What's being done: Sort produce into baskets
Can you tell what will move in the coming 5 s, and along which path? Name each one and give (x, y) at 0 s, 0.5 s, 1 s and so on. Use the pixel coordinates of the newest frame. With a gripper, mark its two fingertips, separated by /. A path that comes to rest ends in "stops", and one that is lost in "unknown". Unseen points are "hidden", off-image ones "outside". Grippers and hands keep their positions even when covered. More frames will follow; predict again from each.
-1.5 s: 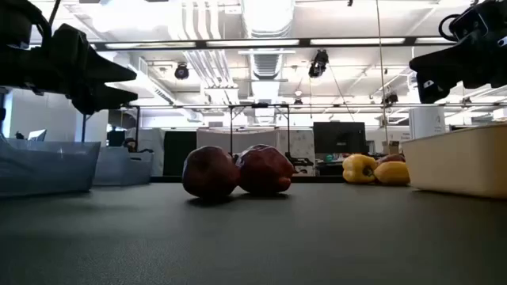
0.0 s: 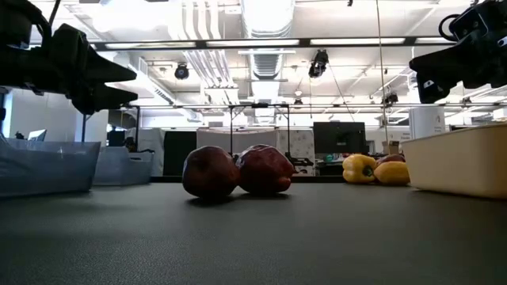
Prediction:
left gripper: (138, 97)/(137, 76) (138, 97)/(137, 76) (138, 97)/(137, 76) (138, 97)/(137, 76) (138, 89)/(138, 59) (142, 83)/(139, 38) (163, 88)/(164, 59) (182, 109)/(199, 87) (187, 145)/(226, 130) (183, 173)/(232, 163) (179, 186)/(224, 179)
right gripper: (409, 64)/(411, 66) (402, 70)/(404, 72) (395, 75)/(397, 78) (390, 80)/(391, 83) stops

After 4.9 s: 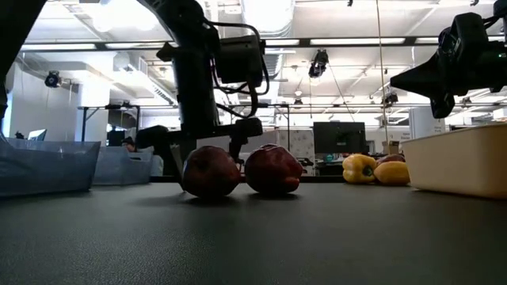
yellow lemon: hidden hidden hidden (125, 134) (128, 150) (131, 161) (134, 165) (138, 170) stops
left gripper: (185, 190)/(231, 182) (158, 169)/(193, 165) (132, 147)/(155, 148) (116, 140)/(133, 143) (117, 154)/(137, 156) (133, 153)/(154, 151) (174, 129)/(190, 118) (214, 105)/(226, 86) (237, 79)/(243, 53) (245, 67)/(249, 38) (250, 57)/(252, 26)
right gripper: (390, 80)/(391, 83) (390, 80)/(391, 83) (390, 80)/(391, 83) (390, 80)/(391, 83) (390, 80)/(391, 83) (391, 74)/(392, 77) (393, 57)/(395, 61) (396, 41)/(398, 45) (398, 43)/(400, 46) (379, 80)/(374, 77) (396, 126)/(376, 128)

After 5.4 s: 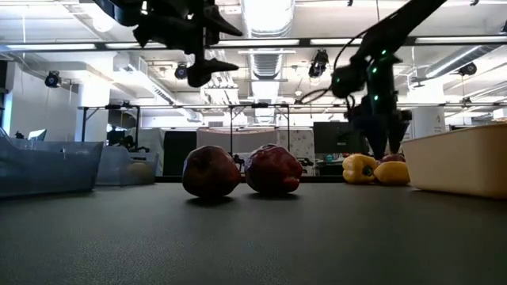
yellow-orange mango: (393, 173) (393, 173) (388, 169) (324, 135) (250, 158) hidden hidden hidden hidden hidden (207, 138)
left gripper: (239, 67)/(243, 34) (216, 63)/(226, 32) (190, 32)/(197, 5) (156, 31)/(157, 6) (116, 28)/(113, 2) (113, 27)/(111, 3) (151, 63)/(149, 44) (180, 104)/(178, 89) (195, 145)/(198, 135) (209, 174)/(216, 168) (204, 149)/(209, 141)
right gripper: (394, 156)/(379, 161) (394, 183)/(388, 179) (393, 180)/(387, 176) (329, 142)/(331, 139) (255, 168)/(257, 162) (226, 181)/(230, 174) (236, 115)/(231, 106) (260, 62)/(250, 50) (294, 43)/(279, 30) (321, 28)/(304, 14) (320, 29)/(304, 15)

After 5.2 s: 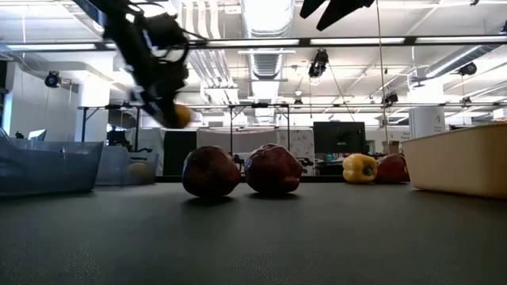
yellow-orange mango: (172, 116) (142, 136) (124, 149) (119, 164) (119, 169) stops
left gripper: (172, 127)/(177, 120) (142, 146)/(134, 141) (128, 158)/(115, 152) (126, 159)/(112, 152) (154, 124)/(164, 116) (192, 76)/(196, 56) (189, 71)/(186, 50) (184, 68)/(182, 46) (180, 63)/(180, 41) stops
right gripper: (318, 31)/(303, 18) (311, 21)/(306, 16) (320, 18)/(317, 15) (331, 21)/(322, 9) (363, 34)/(350, 18) outside outside outside outside outside (335, 105)/(342, 97)

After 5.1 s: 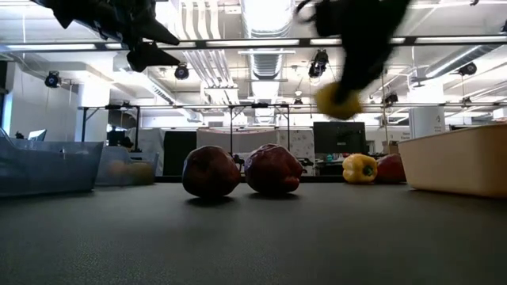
yellow lemon: (338, 101) (250, 165) (243, 176) (243, 176) (243, 176) (243, 176) (243, 175) (220, 155) (168, 136) (125, 156) (123, 168)
left gripper: (181, 63)/(181, 43) (162, 84)/(161, 63) (160, 99)/(162, 76) (194, 113)/(193, 92) (225, 132)/(222, 113) (241, 164)/(242, 154) (245, 181)/(245, 172) (224, 166)/(223, 158) (170, 146)/(171, 141) (118, 163)/(132, 165) (112, 166)/(139, 169)
right gripper: (335, 105)/(342, 97) (246, 169)/(253, 165) (244, 182)/(250, 177) outside outside outside outside outside outside (301, 10)/(292, 2) (302, 11)/(292, 2)

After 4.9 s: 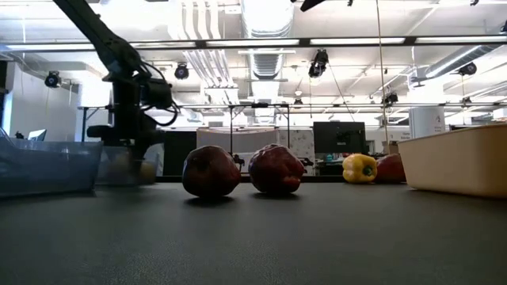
yellow-orange mango: (121, 169) (129, 170) stops
yellow lemon: hidden hidden hidden hidden hidden hidden hidden (113, 72) (128, 110) (121, 142) (118, 154)
left gripper: (107, 169)/(136, 173) (131, 154)/(149, 154) (136, 116)/(161, 101) outside outside outside outside (113, 77)/(108, 68) (132, 115)/(122, 108) (126, 148)/(114, 142) (124, 159)/(111, 154)

